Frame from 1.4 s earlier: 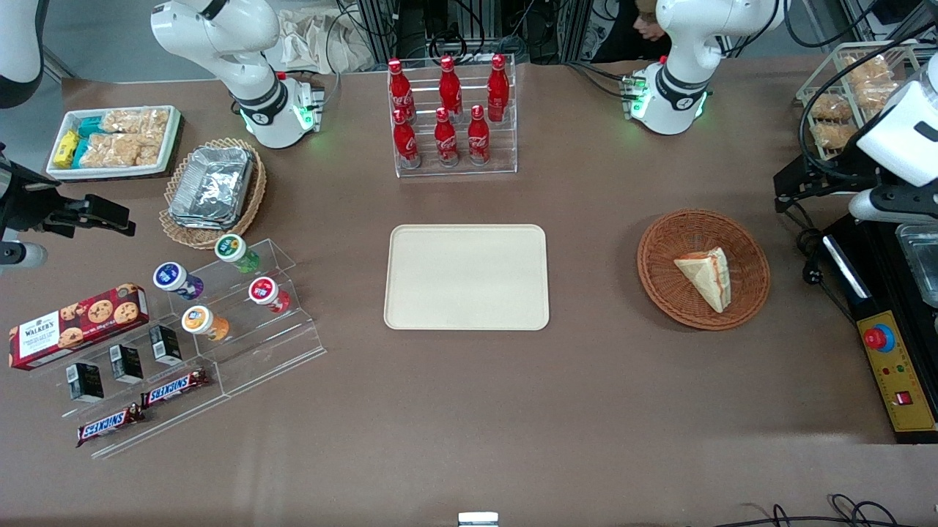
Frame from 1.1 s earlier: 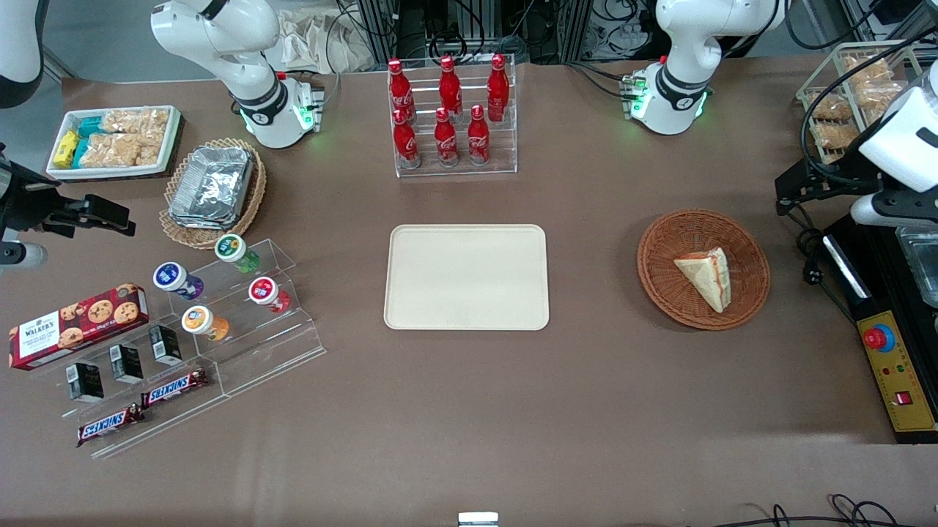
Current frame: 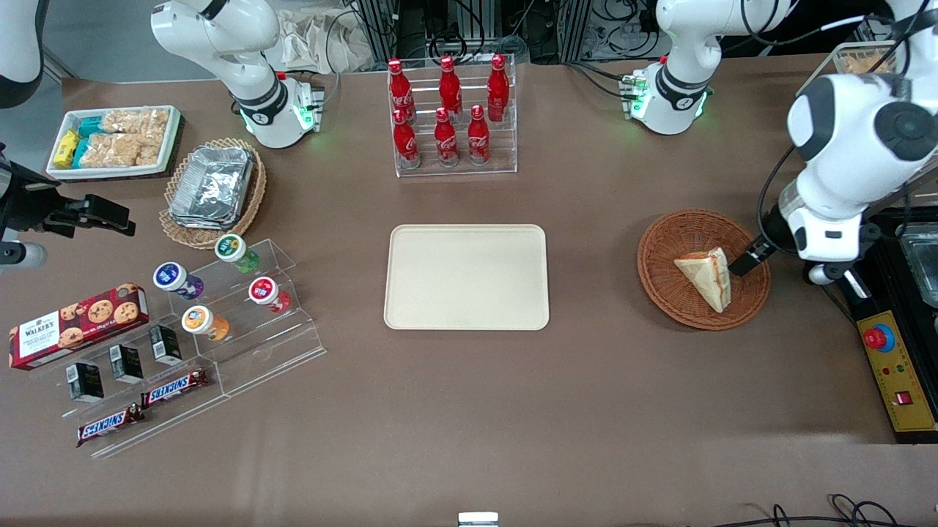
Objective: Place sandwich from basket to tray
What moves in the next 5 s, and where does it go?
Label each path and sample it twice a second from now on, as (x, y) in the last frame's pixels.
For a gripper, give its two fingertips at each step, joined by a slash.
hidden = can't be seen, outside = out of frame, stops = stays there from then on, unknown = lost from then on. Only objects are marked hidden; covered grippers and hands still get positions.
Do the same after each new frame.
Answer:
triangular sandwich: (706, 277) (706, 277) (708, 278) (711, 277) (721, 267) (724, 245) (614, 252) (537, 283) (525, 296) stops
gripper: (734, 273)/(764, 244) (720, 283)/(741, 253) (704, 276)/(723, 247) (703, 267)/(714, 250) (712, 255)/(719, 247) (721, 228)/(730, 222) (604, 213)/(615, 211) (531, 257)/(540, 254) (521, 276)/(529, 273) (514, 280)/(534, 273) (511, 287)/(549, 271)

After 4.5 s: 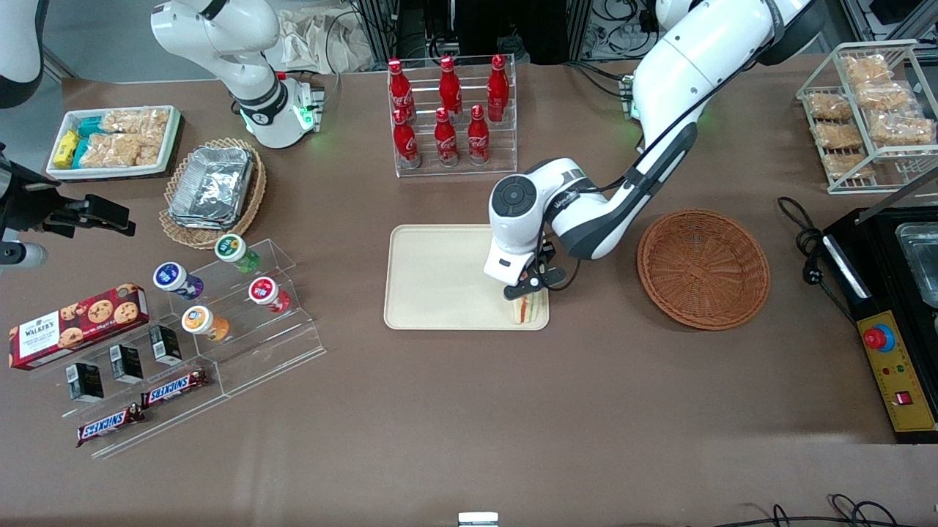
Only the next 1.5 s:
gripper: (515, 280)/(533, 273) (508, 287)/(546, 272) (581, 262)/(628, 244) (780, 192)/(845, 190)

